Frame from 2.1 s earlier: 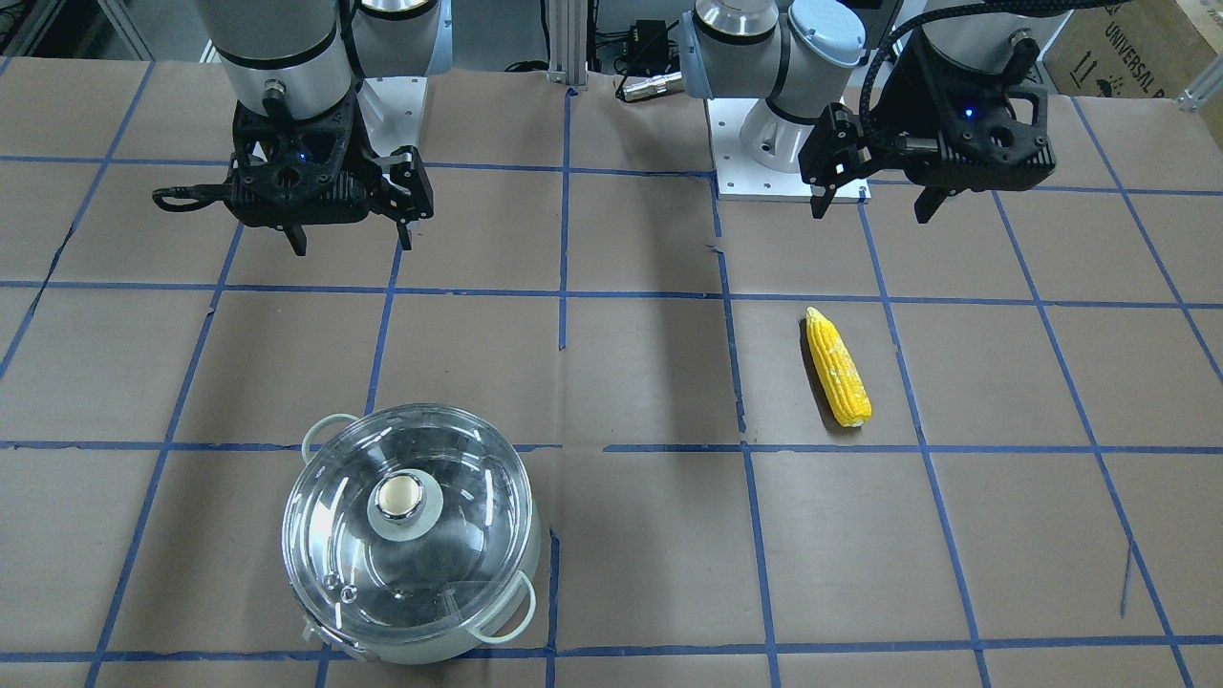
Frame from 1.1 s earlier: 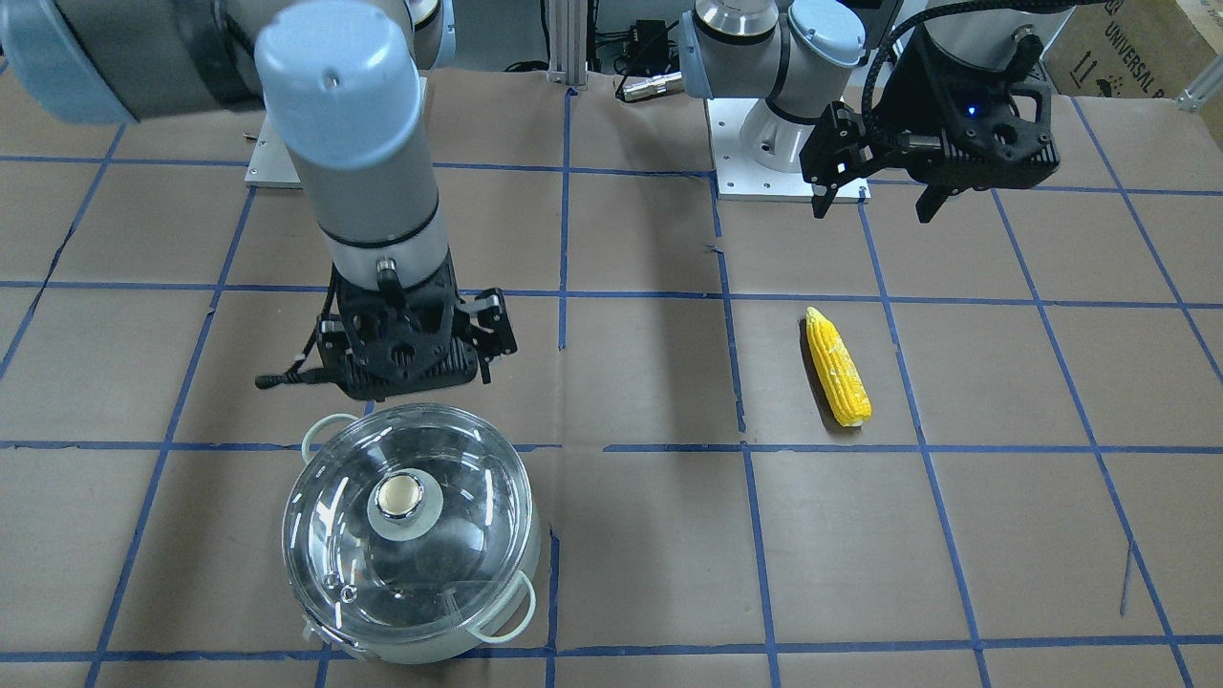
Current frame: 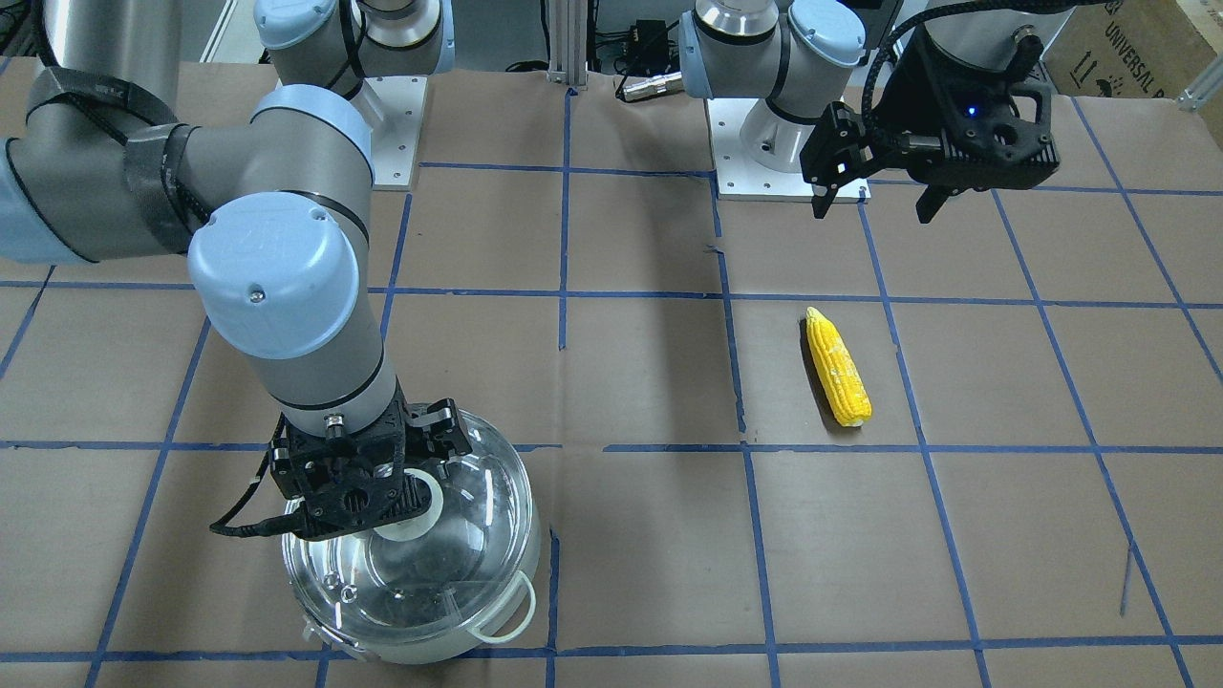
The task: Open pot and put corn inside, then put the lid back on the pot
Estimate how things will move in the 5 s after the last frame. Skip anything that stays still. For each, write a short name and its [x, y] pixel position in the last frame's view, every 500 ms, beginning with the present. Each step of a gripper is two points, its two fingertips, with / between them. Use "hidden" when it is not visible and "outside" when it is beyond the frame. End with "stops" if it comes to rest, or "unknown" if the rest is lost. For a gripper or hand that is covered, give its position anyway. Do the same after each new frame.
glass pot lid: [407, 522] [407, 522] [407, 521] [406, 519] [401, 497] [377, 379] [383, 337] [388, 302] stops
robot's left gripper: [918, 219]/[822, 215] [916, 219]/[821, 215] [916, 219]/[821, 215] [916, 219]/[821, 215] [918, 218]/[823, 214] [930, 241]/[840, 236] [931, 316]/[856, 315] [893, 349]/[829, 352] [871, 373]/[813, 374] [853, 379]/[827, 379] [847, 380]/[822, 380]
robot's right gripper: [440, 474]/[344, 497] [442, 483]/[349, 507] [442, 485]/[355, 506] [434, 492]/[374, 507] [419, 475]/[365, 488] [393, 327]/[338, 340] [400, 269]/[346, 279] stops

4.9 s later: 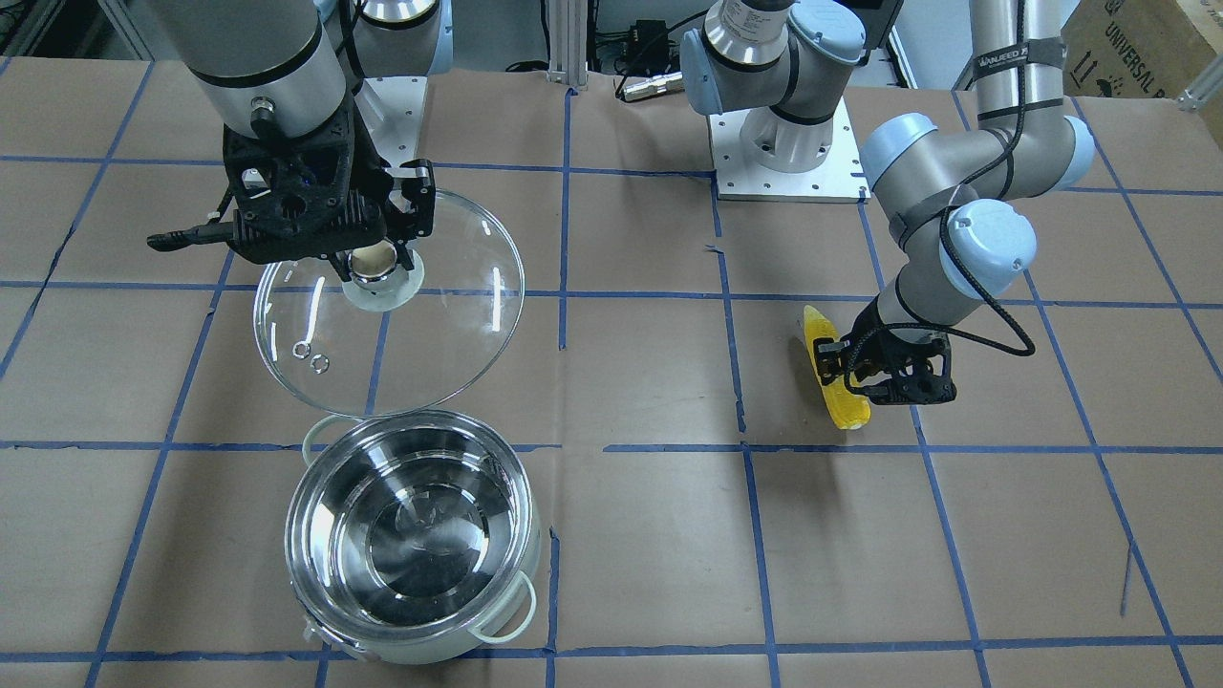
glass pot lid: [390, 302] [385, 305] [380, 309] [375, 312] [370, 315] [364, 318] [357, 322] [369, 366] [388, 426] [407, 486] [408, 499]
yellow corn cob: [837, 367] [750, 391] [664, 416] [580, 446] [503, 492] [446, 527] [426, 544] [426, 546] [435, 544] stops
robot's left gripper: [849, 380]/[824, 380] [802, 386]/[772, 386] [692, 411]/[657, 409] [567, 478]/[529, 477] [494, 522]/[467, 520] [472, 527]/[451, 526] [497, 530]/[415, 525] [573, 496]/[479, 486] [759, 429]/[662, 426] [902, 317]/[805, 316] [924, 255]/[825, 255]
robot's right gripper: [408, 266]/[354, 275] [405, 270]/[352, 280] [399, 273]/[347, 283] [390, 277]/[338, 287] [388, 279]/[336, 289] [387, 283]/[335, 293] [377, 288]/[325, 297] [373, 288]/[320, 297] [388, 369]/[334, 380] [425, 453]/[371, 467] [436, 499]/[385, 514]

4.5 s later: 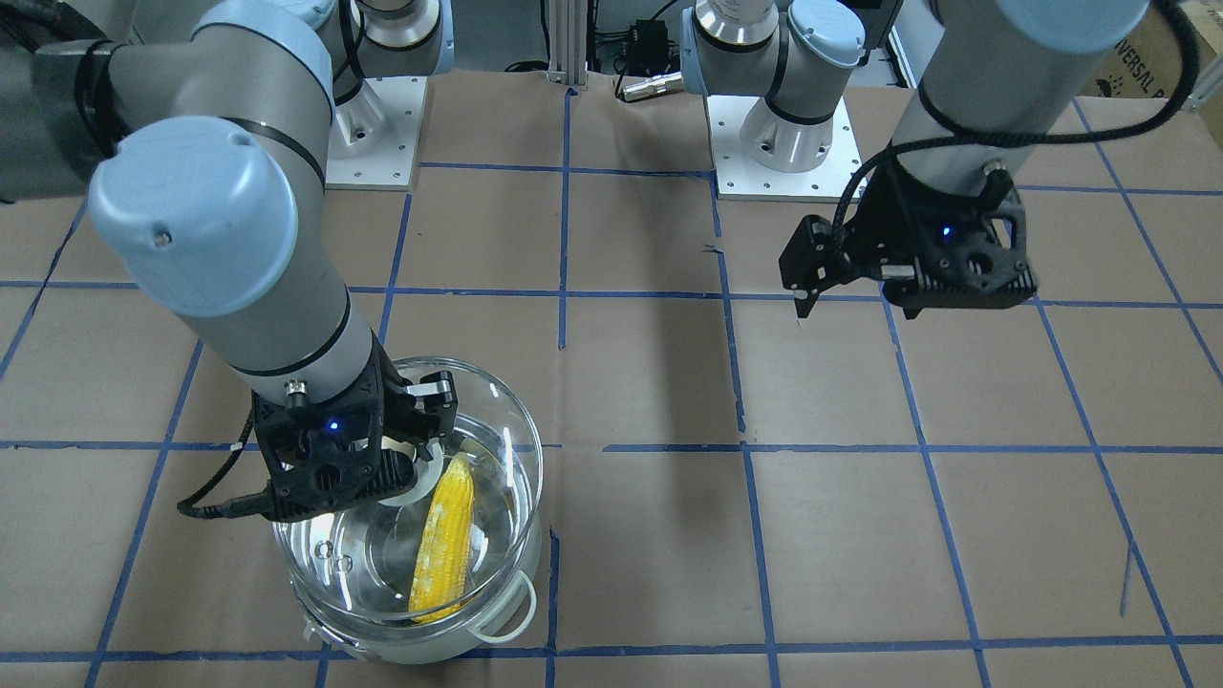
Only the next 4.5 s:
glass pot lid: [407, 487] [408, 499] [410, 511] [410, 520] stops
robot's left gripper: [904, 314]/[806, 314] [923, 254]/[825, 253] [915, 228]/[817, 225] stops
robot's right gripper: [426, 454]/[372, 468] [437, 500]/[385, 514] [436, 498]/[386, 513] [426, 499]/[376, 514] [425, 503]/[376, 518] [424, 497]/[375, 512] [424, 492]/[375, 506] [423, 491]/[374, 505] [433, 487]/[362, 508] [432, 445]/[334, 472]

